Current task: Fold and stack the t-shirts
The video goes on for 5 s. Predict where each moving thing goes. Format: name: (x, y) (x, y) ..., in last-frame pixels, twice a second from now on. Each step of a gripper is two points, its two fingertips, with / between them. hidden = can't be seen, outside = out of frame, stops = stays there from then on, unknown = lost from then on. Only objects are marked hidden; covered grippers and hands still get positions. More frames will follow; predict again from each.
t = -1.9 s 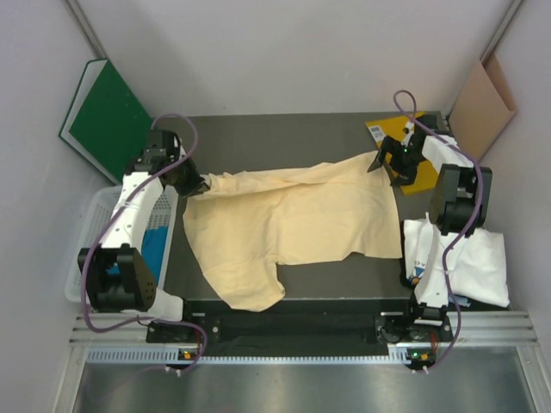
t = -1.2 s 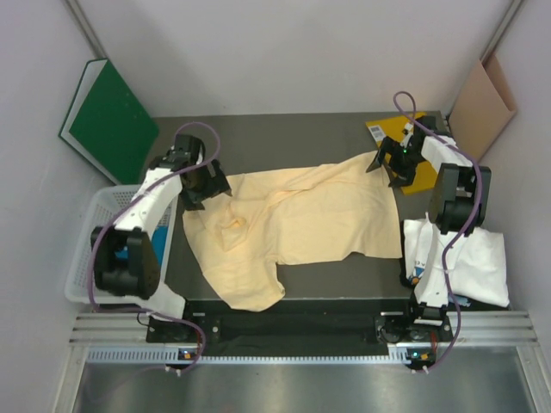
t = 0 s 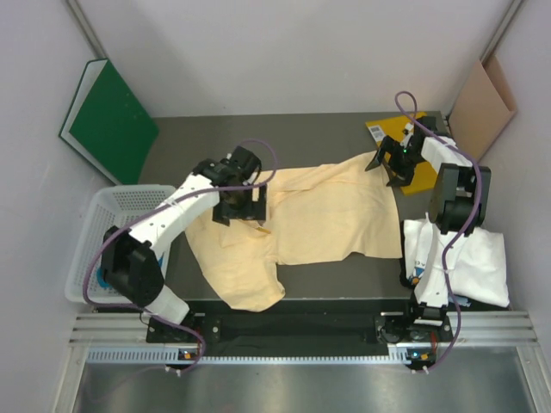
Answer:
robot's left gripper: (231, 225)/(261, 225) (223, 209)/(223, 209) (251, 234)/(251, 234) (238, 255)/(238, 255) (236, 222)/(236, 222) (244, 250)/(244, 250) (213, 228)/(235, 222) (197, 205)/(217, 195) (190, 188)/(202, 182) (193, 184)/(193, 184) (184, 156)/(184, 156)

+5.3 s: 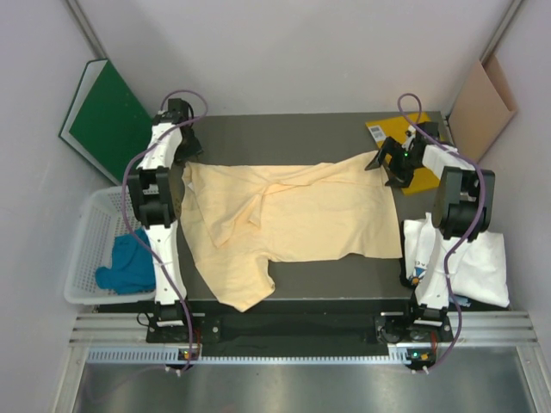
pale yellow t-shirt: (282, 219) (282, 219) (282, 219) (282, 220) (282, 220) (282, 220) (282, 220) (282, 220) (282, 215) (282, 208) (282, 201)
robot's left gripper: (185, 166)/(197, 161) (188, 171)/(201, 165) (188, 171)/(201, 165) (185, 172)/(200, 166) (177, 165)/(200, 155) (187, 192)/(208, 183) (191, 197)/(211, 189) (189, 194)/(209, 186) (191, 193)/(209, 186) (203, 187)/(203, 187) (203, 161)/(211, 157)
robot's right gripper: (366, 171)/(385, 185) (374, 182)/(376, 183) (377, 185)/(377, 185) (388, 189)/(389, 189) (387, 189)/(403, 195) (383, 175)/(408, 184) (378, 177)/(403, 186) (382, 153)/(407, 163) (371, 167)/(393, 178) (373, 167)/(373, 167) (369, 153)/(373, 156)

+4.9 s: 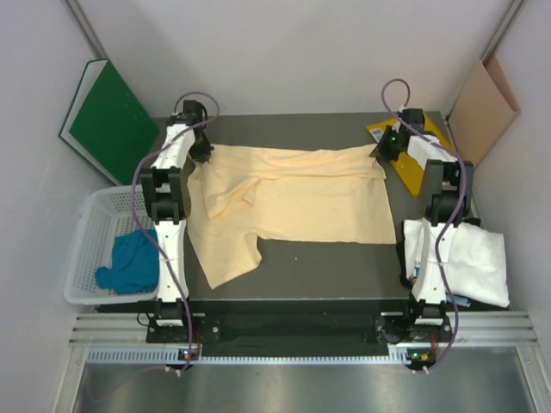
pale yellow t-shirt: (282, 201) (282, 200) (282, 200) (282, 200) (282, 200) (282, 195) (284, 185) (284, 179) stops
robot's left gripper: (205, 163)/(206, 162) (203, 161)/(228, 151) (222, 240)/(250, 241) (229, 257)/(257, 262) (247, 265)/(248, 265) (227, 251)/(227, 251) (209, 207)/(209, 207) (216, 176)/(216, 176) stops
robot's right gripper: (370, 155)/(372, 156) (374, 144)/(398, 155) (376, 213)/(396, 222) (382, 219)/(399, 225) (387, 225)/(388, 225) (385, 217)/(385, 217) (381, 197)/(381, 197) (374, 195)/(385, 200) (374, 226)/(384, 230) (372, 218)/(379, 222) (374, 219)/(374, 219)

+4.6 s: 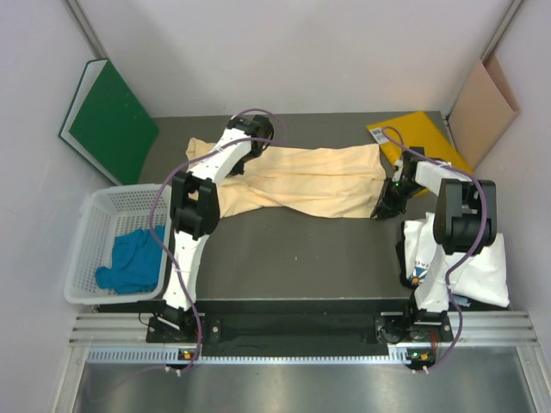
robot's left gripper: (215, 177)/(215, 177) (213, 179)/(213, 179) (210, 177)/(210, 177) (209, 167)/(209, 167) (212, 161)/(212, 161) (213, 141)/(223, 145) (205, 141)/(233, 142) (216, 201)/(242, 190) (228, 212)/(247, 192) (237, 199)/(237, 198) (235, 175)/(235, 175)
robot's right gripper: (373, 217)/(376, 219) (377, 222)/(377, 222) (382, 206)/(382, 206) (378, 180)/(378, 180) (370, 170)/(387, 177) (369, 165)/(394, 174) (366, 170)/(390, 176) (342, 159)/(368, 159) (342, 145)/(367, 145) (354, 153)/(356, 153) (360, 196)/(360, 196)

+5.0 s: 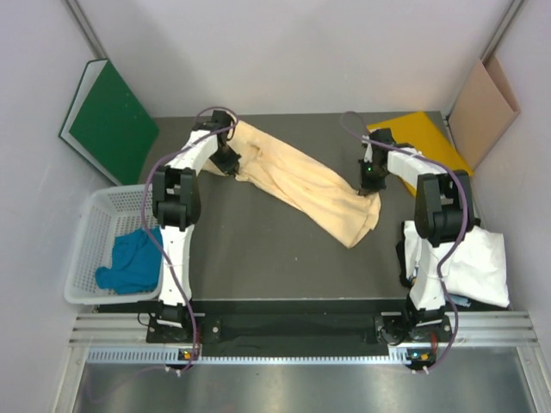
pale yellow t-shirt: (294, 179) (294, 191) (294, 191) (283, 206) (273, 224) (273, 224) (273, 224) (276, 221) (285, 208) stops
robot's left gripper: (235, 175)/(235, 175) (234, 196)/(252, 178) (297, 266)/(315, 258) (283, 293)/(283, 293) (228, 307)/(260, 295) (236, 225)/(261, 212) (227, 201)/(250, 185) (216, 197)/(237, 180) (221, 201)/(242, 184) (228, 219)/(255, 210) (215, 250)/(244, 241)
robot's right gripper: (360, 196)/(360, 196) (342, 224)/(369, 223) (348, 179)/(374, 183) (346, 192)/(371, 196) (319, 187)/(343, 189) (292, 153)/(311, 160) (279, 146)/(293, 152) (286, 156)/(286, 156) (310, 131)/(323, 141) (312, 164)/(335, 168) (286, 245)/(299, 244)

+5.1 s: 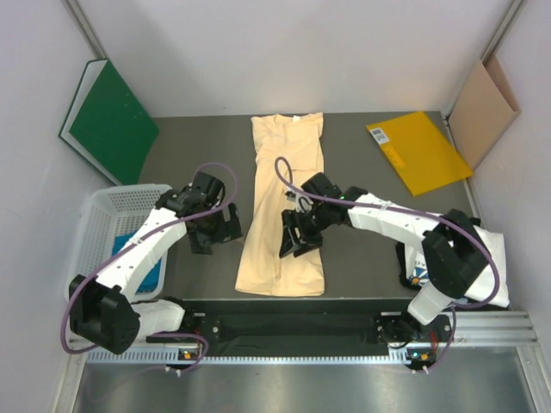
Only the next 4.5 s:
robot's left gripper: (213, 252)/(242, 243) (209, 249)/(239, 239) (207, 248)/(237, 239) (208, 248)/(238, 239) (208, 248)/(238, 239) (208, 248)/(238, 238) (209, 249)/(238, 239) (211, 249)/(240, 239) (216, 248)/(245, 238) (236, 282)/(259, 269)
robot's right gripper: (280, 256)/(293, 255) (269, 281)/(281, 281) (264, 280)/(275, 280) (267, 280)/(278, 280) (262, 274)/(272, 273) (265, 277)/(275, 276) (270, 277)/(270, 277) (275, 273)/(275, 272) (279, 279)/(294, 276) (317, 266)/(339, 267)

